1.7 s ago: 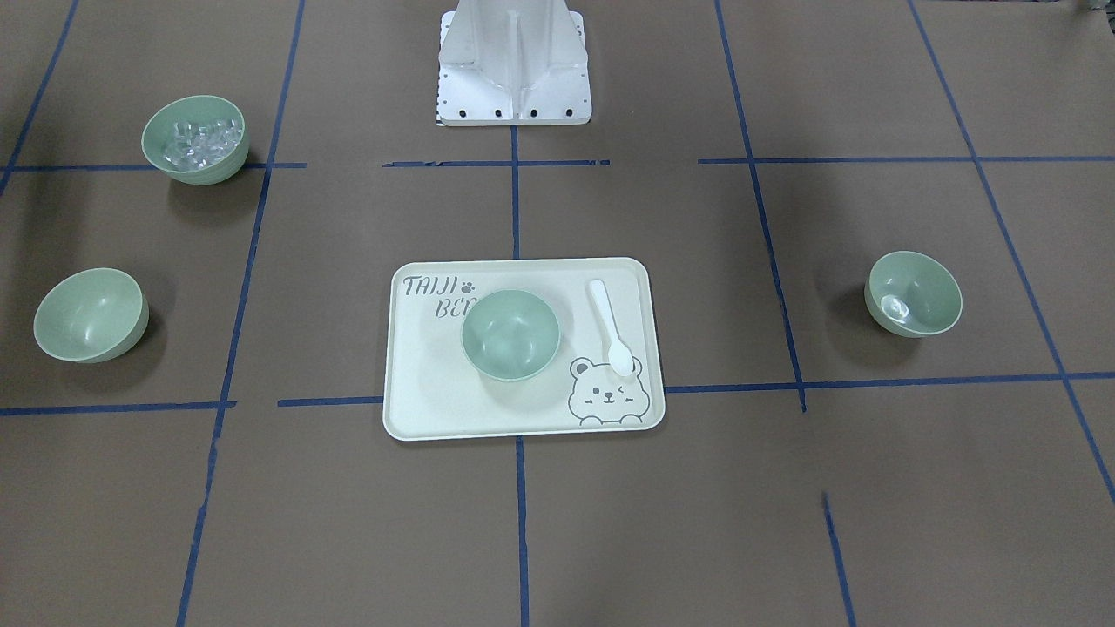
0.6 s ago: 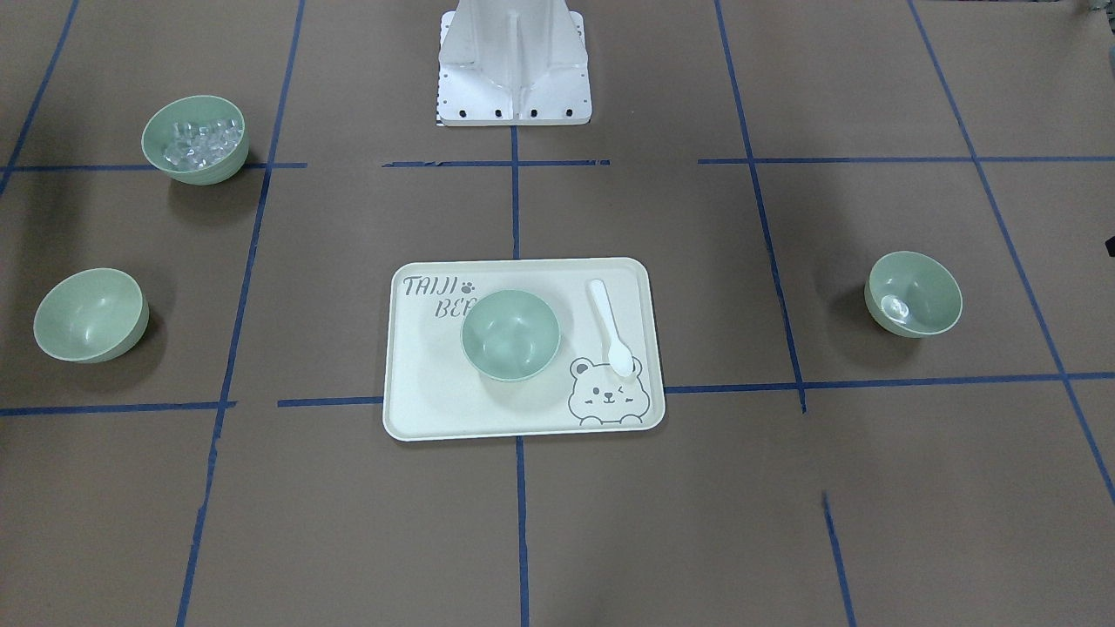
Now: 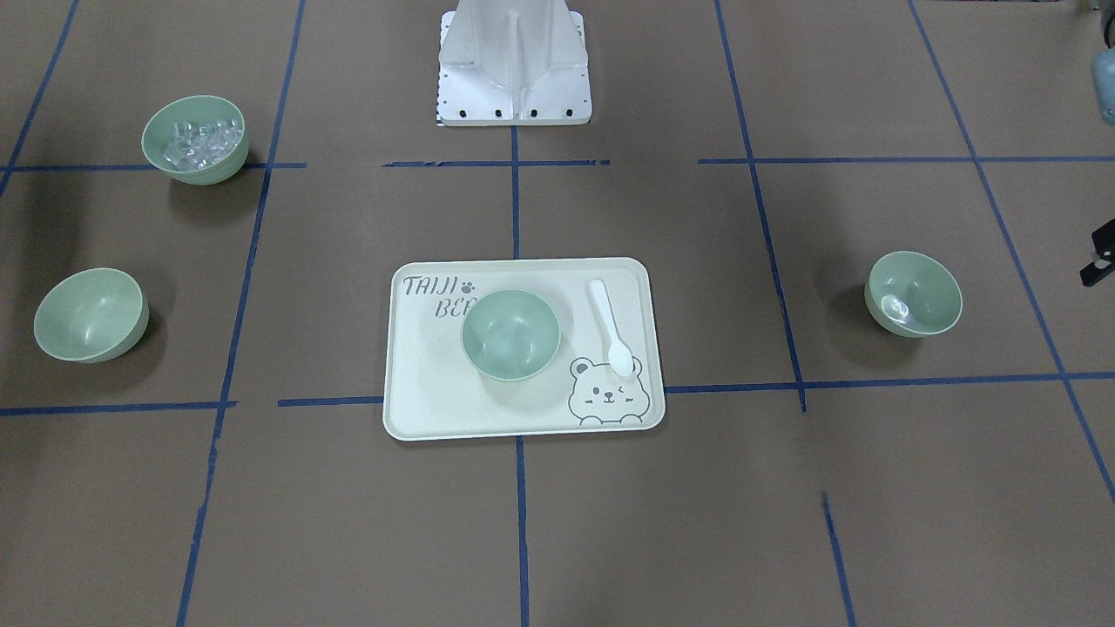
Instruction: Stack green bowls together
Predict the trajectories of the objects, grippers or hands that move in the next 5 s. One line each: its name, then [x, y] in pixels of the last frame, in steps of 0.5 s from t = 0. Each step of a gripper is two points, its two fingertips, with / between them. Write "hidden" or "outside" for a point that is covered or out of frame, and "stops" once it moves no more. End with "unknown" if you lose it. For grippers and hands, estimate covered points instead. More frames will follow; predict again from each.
green bowl: [913, 294] [913, 294] [913, 294] [913, 294] [904, 287] [886, 282] [774, 289] [573, 310] [520, 322] [512, 327] [509, 331]
robot's left gripper: outside/[1091, 282] [1063, 308]/[992, 295] [1019, 288]/[970, 285] [970, 291]/[933, 289] [942, 291]/[929, 290] [906, 285]/[904, 285] [770, 314]/[768, 315] [607, 306]/[604, 306] [565, 317]/[562, 317] [551, 315]/[548, 315] [563, 314]/[549, 316]

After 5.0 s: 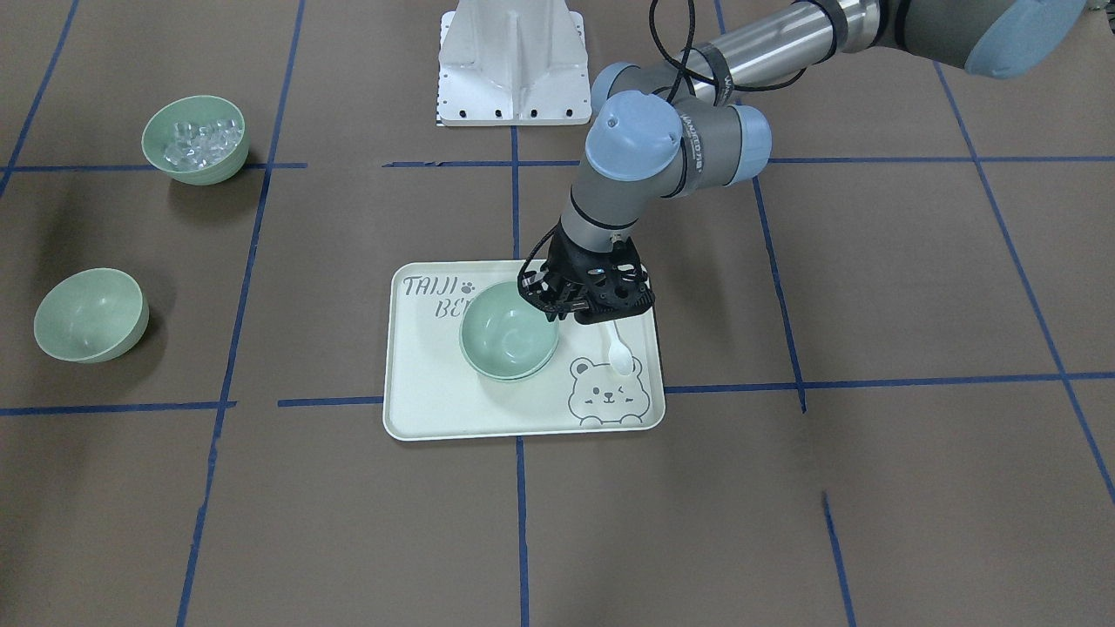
green bowl: [91, 315] [91, 315] [91, 315] [91, 315] [91, 315] [91, 315] [91, 315] [108, 312] [255, 284] [402, 256] [467, 262]
robot's left gripper: [560, 314]/[551, 316] [636, 318]/[576, 321] [854, 351]/[782, 338] outside/[1084, 325] outside outside outside outside outside outside outside
robot's right gripper: outside outside [38, 277]/outside [43, 262]/outside [45, 316]/outside [52, 325]/[3, 333] [51, 321]/[32, 325] [55, 320]/[48, 321] [134, 290]/[131, 291] [352, 244]/[349, 245] [419, 257]/[416, 258]

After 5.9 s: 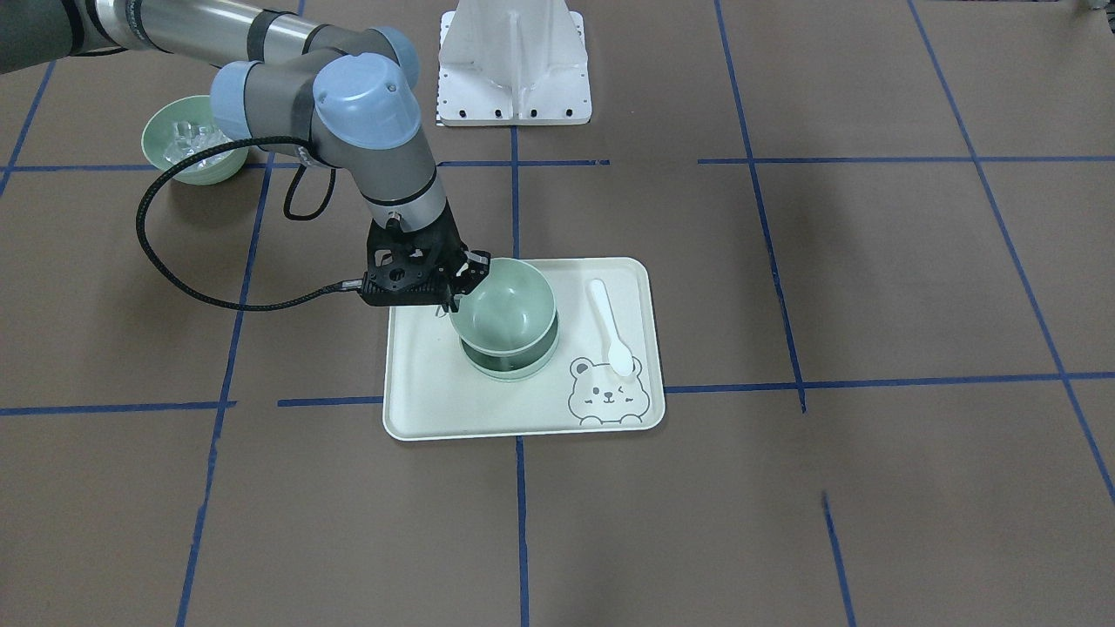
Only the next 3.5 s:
robot's right gripper: [449, 300]/[446, 300] [459, 316]/[456, 316] [466, 316]/[435, 316] [365, 317]/[287, 322] [13, 335]/outside outside outside outside

